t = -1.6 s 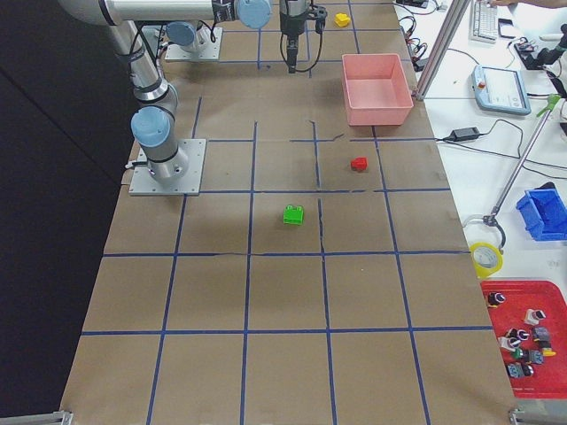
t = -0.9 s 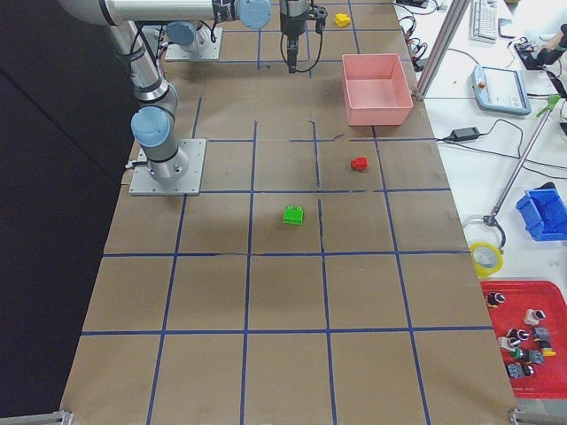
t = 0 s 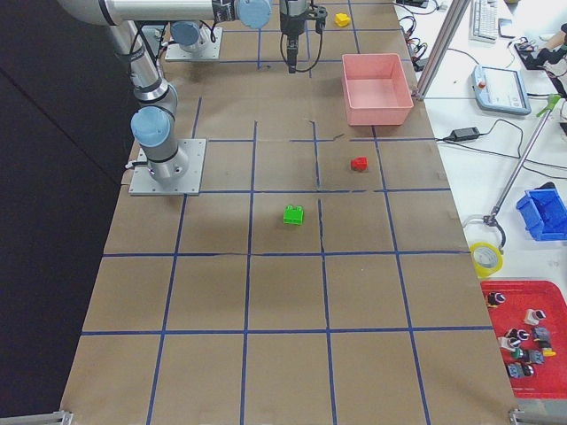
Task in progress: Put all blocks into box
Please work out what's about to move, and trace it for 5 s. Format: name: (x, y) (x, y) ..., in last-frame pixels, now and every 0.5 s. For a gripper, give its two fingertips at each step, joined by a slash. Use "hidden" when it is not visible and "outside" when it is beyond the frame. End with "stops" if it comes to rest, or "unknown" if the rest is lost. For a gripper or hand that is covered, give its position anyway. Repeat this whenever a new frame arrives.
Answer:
robot's left gripper: outside outside outside outside outside outside (286, 1)/(296, 7) (291, 6)/(301, 13) stops
robot's right gripper: (294, 56)/(292, 73) (296, 59)/(295, 76) (302, 81)/(302, 100) (303, 105)/(307, 125) (307, 137)/(310, 159) (309, 169)/(310, 192) (306, 183)/(305, 204) (304, 194)/(302, 215) (301, 199)/(298, 220) (296, 201)/(293, 223) (293, 203)/(290, 224)

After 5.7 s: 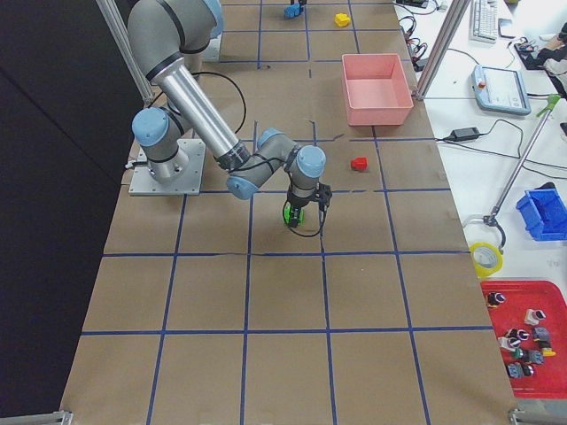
green block: (293, 215) (292, 215) (292, 214) (325, 177) (343, 120) (357, 70) (360, 79) (364, 89) (368, 99) hidden hidden
blue block: (293, 11) (292, 11) (292, 11) (294, 5) hidden hidden hidden hidden (355, 18) (364, 43) (369, 62)
robot's left gripper: (293, 10)/(302, 15) (294, 11)/(301, 16) (293, 12)/(300, 16) (294, 9)/(300, 13) outside outside outside outside/(345, 3) (360, 22)/(364, 29) (374, 49)/(379, 56) (373, 61)/(378, 69)
robot's right gripper: (293, 206)/(289, 226) (290, 212)/(288, 226) (290, 209)/(288, 224) (321, 175)/(321, 190) (350, 104)/(351, 117) (356, 61)/(355, 75) (365, 54)/(365, 70) (372, 55)/(373, 75) (372, 86)/(377, 108) (364, 128)/(370, 148) (363, 144)/(368, 163)

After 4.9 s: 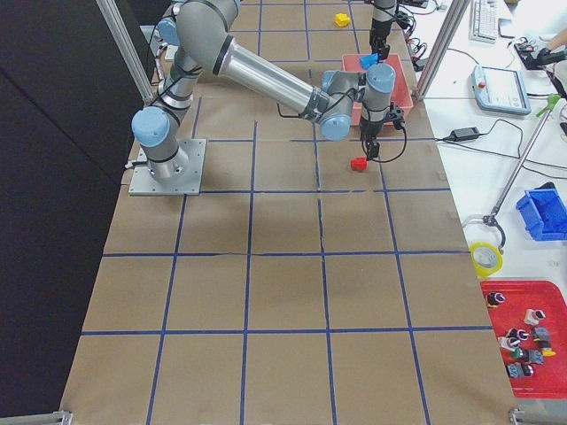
red block: (359, 164) (359, 164) (359, 164) (359, 164) (363, 146) (367, 126) (367, 82) (372, 75) (379, 84) (382, 89) (382, 89)
blue block: (369, 60) (368, 67) (367, 73) (365, 80) hidden hidden (365, 81) stops
robot's left gripper: (374, 60)/(379, 67) (372, 55)/(381, 65) (375, 34)/(384, 43) (370, 1)/(379, 9) outside outside outside (356, 7)/(341, 11) (350, 15)/(336, 19) stops
robot's right gripper: (363, 141)/(369, 160) (361, 150)/(366, 168) (356, 154)/(360, 173) (355, 156)/(359, 172) (358, 158)/(359, 165) (364, 131)/(366, 138) (365, 80)/(365, 87) (369, 63)/(368, 70) (375, 53)/(374, 69) (371, 46)/(371, 65) (353, 41)/(357, 59)

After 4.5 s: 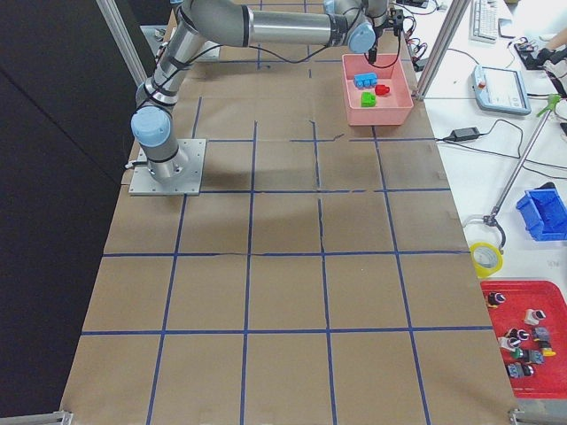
yellow block: hidden hidden hidden hidden (341, 19) (343, 11) (348, 3) (356, 12) (364, 26) (371, 42) (371, 62)
robot's left gripper: (349, 17)/(335, 21) (350, 19)/(336, 23) (349, 21)/(336, 24) (346, 22)/(336, 25) (346, 21)/(337, 24) (348, 15)/(338, 18) (353, 3)/(345, 7) (364, 5)/(359, 11) (371, 20)/(371, 26) (372, 42)/(374, 48) (372, 56)/(375, 63)
robot's right gripper: (371, 46)/(371, 65) (352, 40)/(356, 59) (327, 36)/(331, 53) (300, 54)/(303, 69) (297, 53)/(300, 69) (294, 48)/(297, 65) (289, 51)/(291, 67) stops

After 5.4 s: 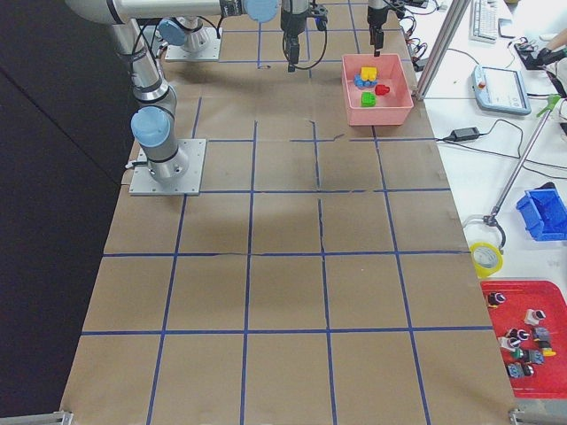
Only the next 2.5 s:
robot's left gripper: (372, 48)/(376, 58) (364, 15)/(369, 25) outside/(346, 3) outside outside outside

